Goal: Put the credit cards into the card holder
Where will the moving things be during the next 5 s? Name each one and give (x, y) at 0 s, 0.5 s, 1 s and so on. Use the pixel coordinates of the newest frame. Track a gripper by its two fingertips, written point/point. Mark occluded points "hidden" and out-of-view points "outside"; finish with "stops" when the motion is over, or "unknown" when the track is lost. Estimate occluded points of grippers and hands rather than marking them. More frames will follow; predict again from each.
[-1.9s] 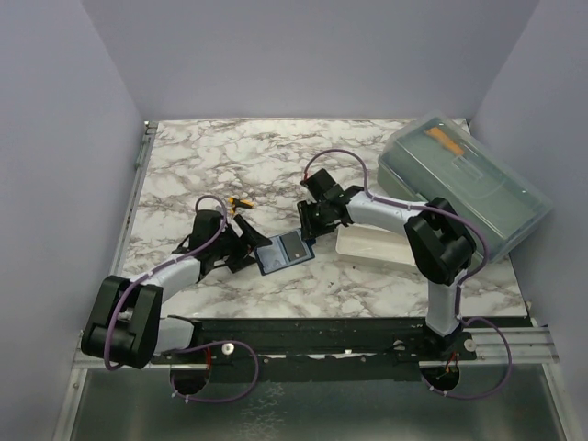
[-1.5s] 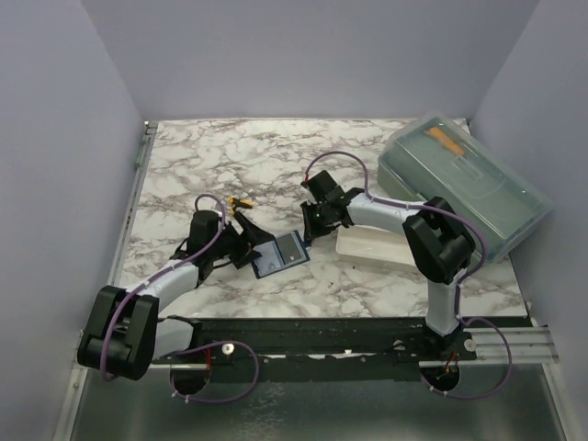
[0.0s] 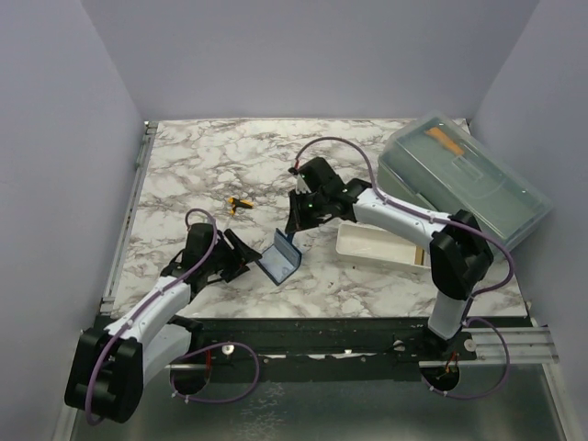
dark blue card holder: (279, 258) (275, 265) (272, 268) (272, 268) (272, 268) (272, 267) (275, 264) (288, 247) (302, 231) (301, 243) (295, 244)
robot's left gripper: (248, 267)/(260, 255) (235, 268)/(246, 254) (239, 250)/(251, 235) (280, 232)/(283, 228) (270, 262)/(273, 259) (264, 269)/(264, 269) (263, 269)/(263, 269) (260, 258)/(264, 254) (233, 230)/(242, 223) (227, 247)/(233, 237) (272, 236)/(274, 233)
robot's right gripper: (286, 232)/(286, 232) (259, 262)/(272, 259) (262, 270)/(272, 265) (267, 276)/(274, 273) (276, 260)/(294, 252) (277, 261)/(294, 258) (275, 267)/(283, 266) (282, 256)/(282, 256) (304, 223)/(304, 223) (277, 267)/(294, 258) (288, 237)/(300, 234)

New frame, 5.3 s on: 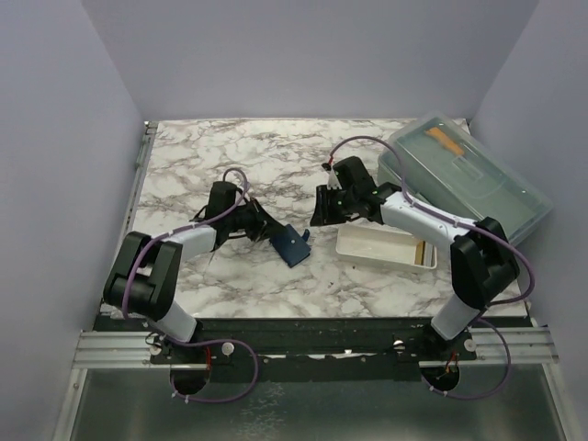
robot's right gripper: (310, 224)/(317, 223) (307, 230)/(311, 229) (305, 230)/(307, 230) (300, 231)/(300, 231) (296, 236)/(296, 236) (292, 240)/(299, 239) (293, 236)/(300, 232) (298, 237)/(303, 234) (299, 235)/(302, 233) stops

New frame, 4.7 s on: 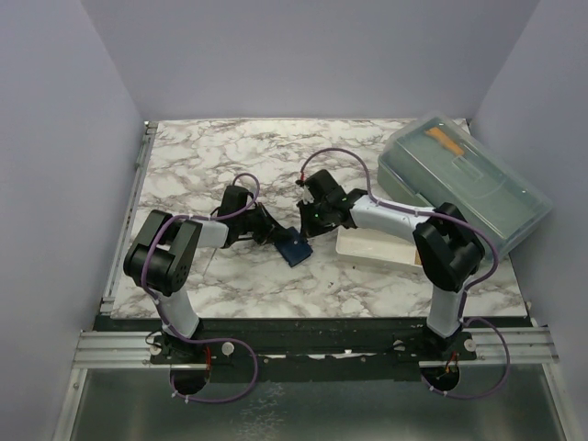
robot's left gripper: (290, 234)/(290, 234) (290, 234)/(290, 234) (290, 234)/(290, 234) (290, 235)/(290, 235) (290, 235)/(290, 235) (290, 235)/(290, 235) (290, 235)/(290, 235) (290, 235)/(290, 235) (287, 239)/(289, 237) (276, 251)/(285, 240) (275, 256)/(280, 250)
robot's right gripper: (301, 236)/(301, 236) (295, 236)/(295, 236) (295, 239)/(295, 239) (294, 241)/(299, 239) (293, 236)/(301, 233) (293, 240)/(301, 236) (297, 239)/(300, 238) (299, 238)/(299, 238) (295, 238)/(295, 238) (294, 241)/(294, 241) (291, 245)/(291, 245)

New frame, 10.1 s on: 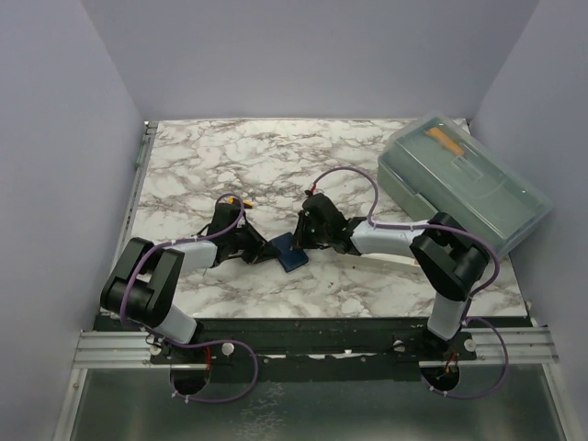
robot's left gripper: (278, 253)/(279, 251) (278, 253)/(279, 251) (278, 254)/(279, 252) (278, 255)/(279, 253) (278, 255)/(279, 253) (278, 255)/(279, 253) (278, 255)/(279, 253) (277, 257)/(278, 255) (276, 245)/(282, 240) (268, 218)/(285, 210) (238, 156)/(261, 160)
robot's right gripper: (291, 243)/(291, 243) (290, 245)/(290, 245) (290, 247)/(290, 247) (291, 250)/(291, 250) (290, 251)/(290, 251) (292, 252)/(292, 252) (290, 252)/(290, 252) (287, 254)/(287, 254) (295, 254)/(307, 252) (305, 192)/(339, 182) (351, 140)/(394, 127)

